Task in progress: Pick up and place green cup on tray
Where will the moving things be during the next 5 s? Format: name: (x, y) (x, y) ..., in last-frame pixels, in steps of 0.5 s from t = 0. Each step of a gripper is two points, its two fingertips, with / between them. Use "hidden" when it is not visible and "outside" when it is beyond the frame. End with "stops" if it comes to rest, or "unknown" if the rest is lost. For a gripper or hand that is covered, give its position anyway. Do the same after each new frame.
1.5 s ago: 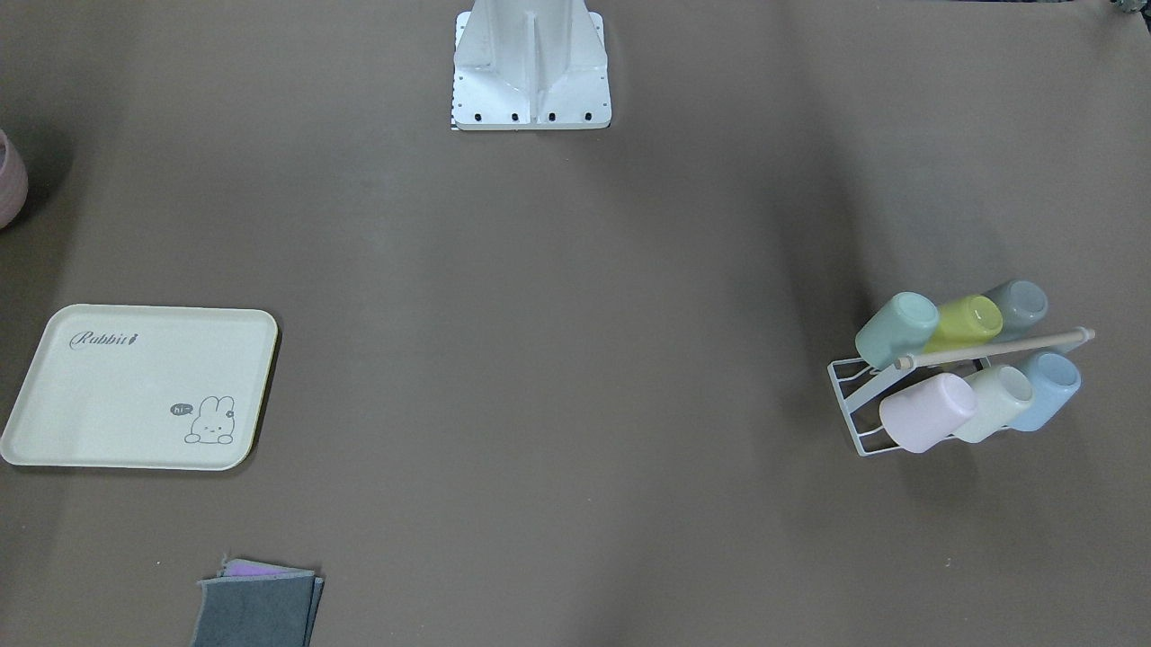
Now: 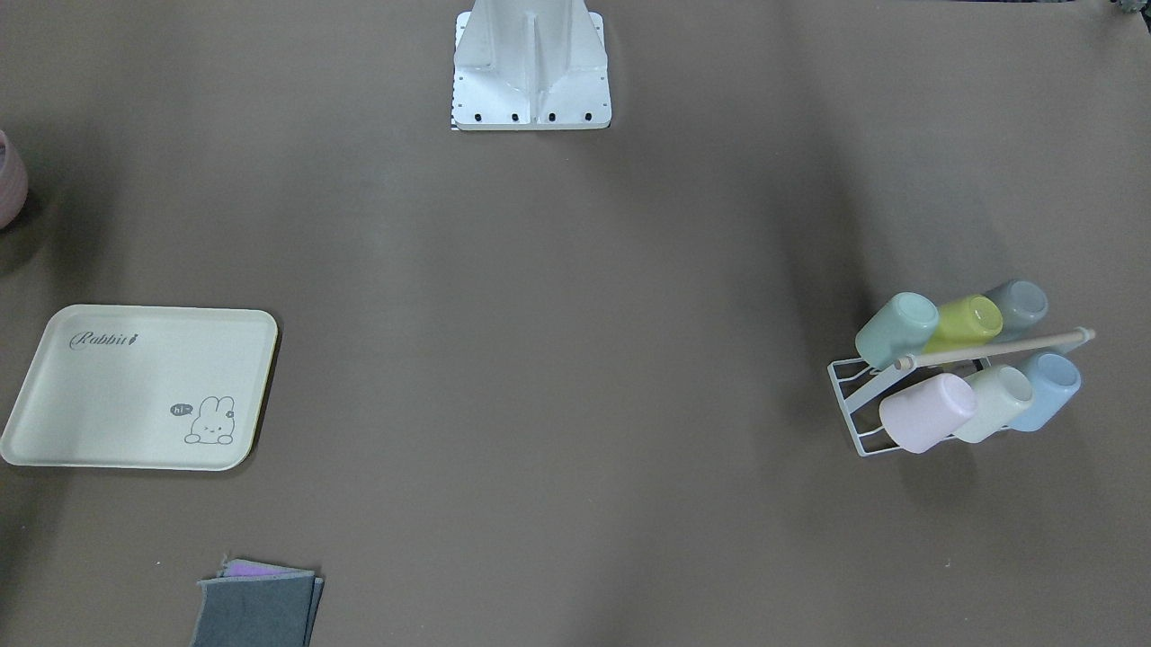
robot's left gripper: outside outside outside outside (1127, 223)/(1050, 218) (1024, 242)/(938, 210) (987, 270)/(930, 229) (892, 271)/(884, 242) (881, 286)/(912, 257) (885, 303)/(927, 273) (863, 317)/(909, 288)
robot's right gripper: outside (12, 360)/outside (38, 378)/outside (39, 379)/outside (51, 377)/outside (45, 374)/(4, 372) (42, 372)/(4, 370) (37, 371)/(4, 369) (28, 371)/(15, 370) (25, 372)/(20, 371) (16, 374)/(12, 374)

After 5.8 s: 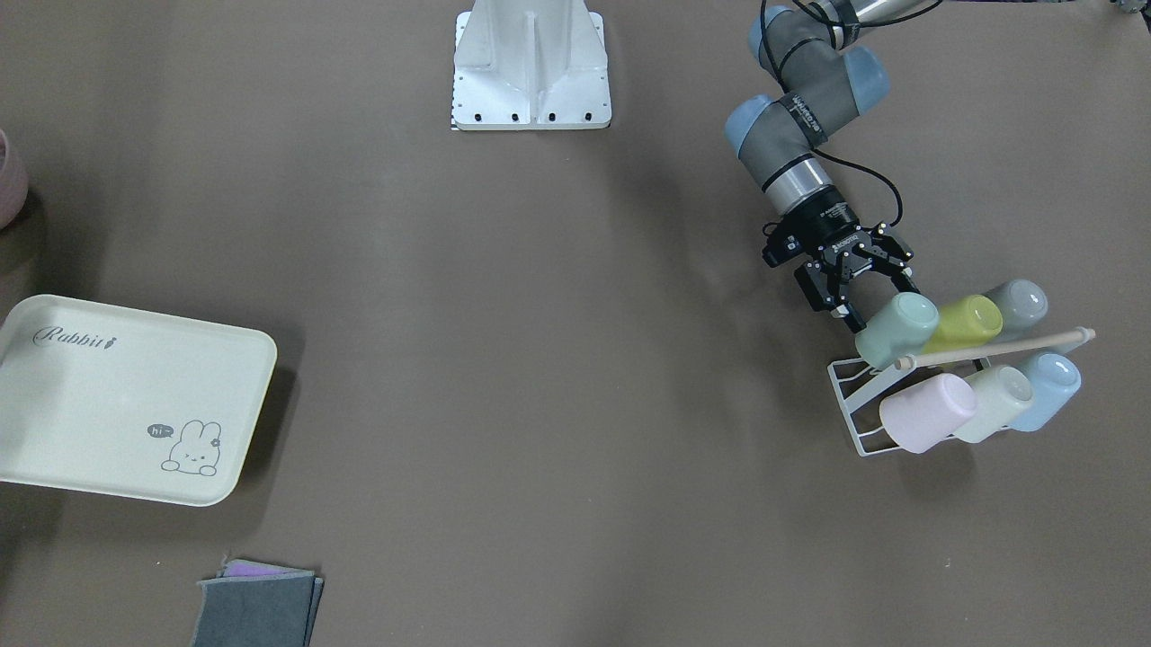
white rabbit tray: (122, 399) (231, 372) (340, 345) (459, 325) (547, 311) (584, 297) stops
mint green cup: (896, 329) (896, 329) (896, 329) (896, 329) (896, 329) (896, 329) (897, 329) (898, 329) (903, 326) (914, 319) (925, 312)
robot's left gripper: (864, 330)/(914, 301) (869, 336)/(917, 306) (861, 342)/(910, 312) (858, 342)/(908, 313) (860, 341)/(910, 312) (863, 341)/(912, 312) (870, 344)/(919, 314) (874, 346)/(924, 315) (880, 348)/(924, 321) (885, 345)/(921, 323) (917, 321)/(955, 299)
robot's right gripper: outside (28, 364)/(25, 364) (195, 343)/(192, 344) (331, 305)/(328, 305) (450, 293)/(447, 293) (481, 276)/(478, 276) (481, 274)/(478, 275) (483, 279)/(463, 284) (470, 300)/(415, 313) (382, 334)/(319, 354) (225, 307)/(158, 329)

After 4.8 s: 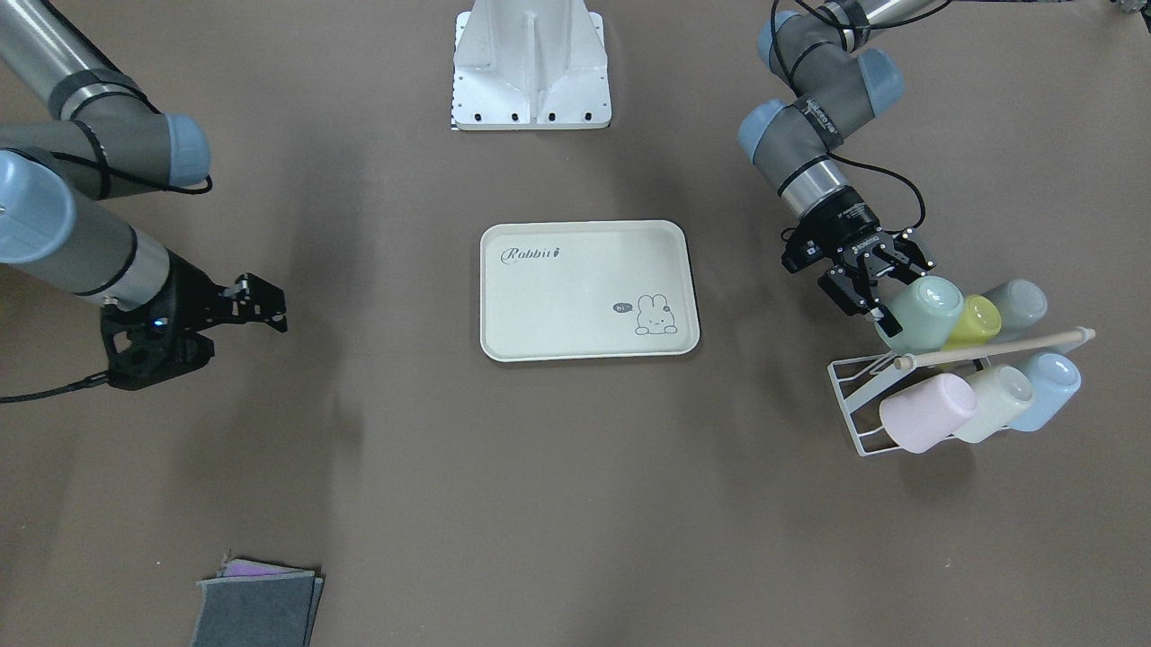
mint green cup: (921, 315) (936, 300) (901, 283) (825, 285) (747, 282) (660, 260) (592, 245) (580, 254) (567, 263) (561, 270) (561, 273)
robot's left gripper: (901, 333)/(939, 311) (929, 300)/(967, 280) (924, 275)/(961, 264) (852, 278)/(865, 283) (736, 291)/(716, 284) (634, 288)/(607, 259) (602, 255)/(581, 219) (582, 261)/(561, 222) (573, 283)/(550, 245) (574, 289)/(550, 251) (578, 291)/(551, 248)
robot's right gripper: (277, 325)/(211, 348) (130, 292)/(59, 314) outside outside outside outside stops

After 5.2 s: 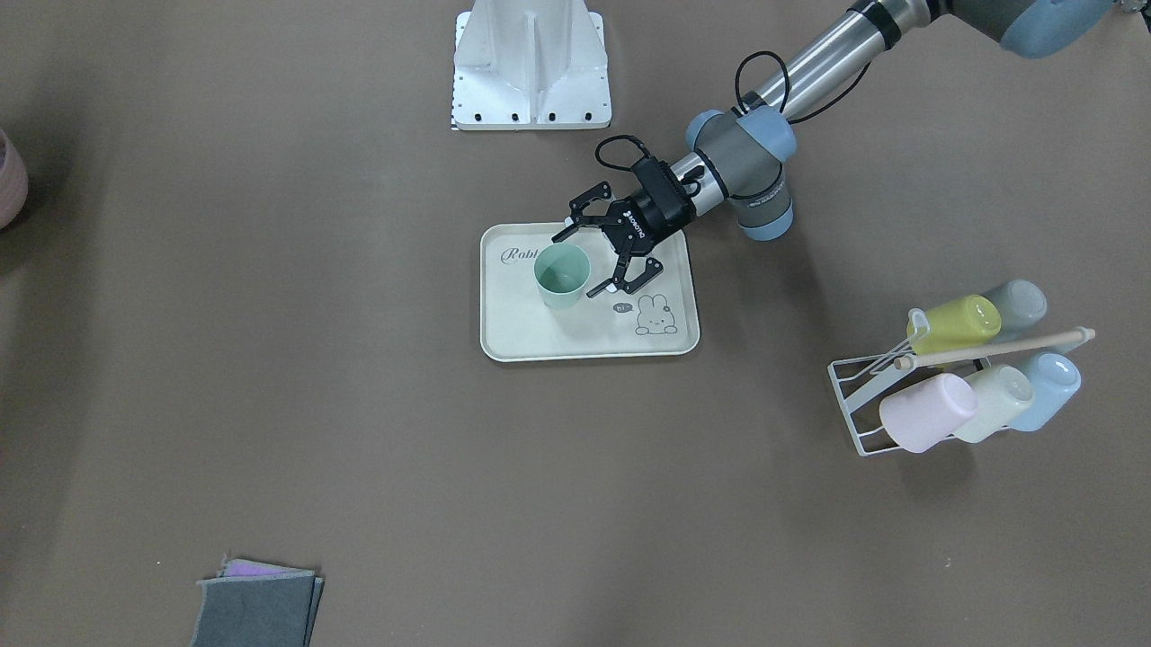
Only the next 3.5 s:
robot's left gripper: (583, 293)/(552, 245) (573, 291)/(538, 236) (578, 334)/(526, 282) (791, 448)/(707, 418) (1143, 447)/(1044, 444) outside outside outside

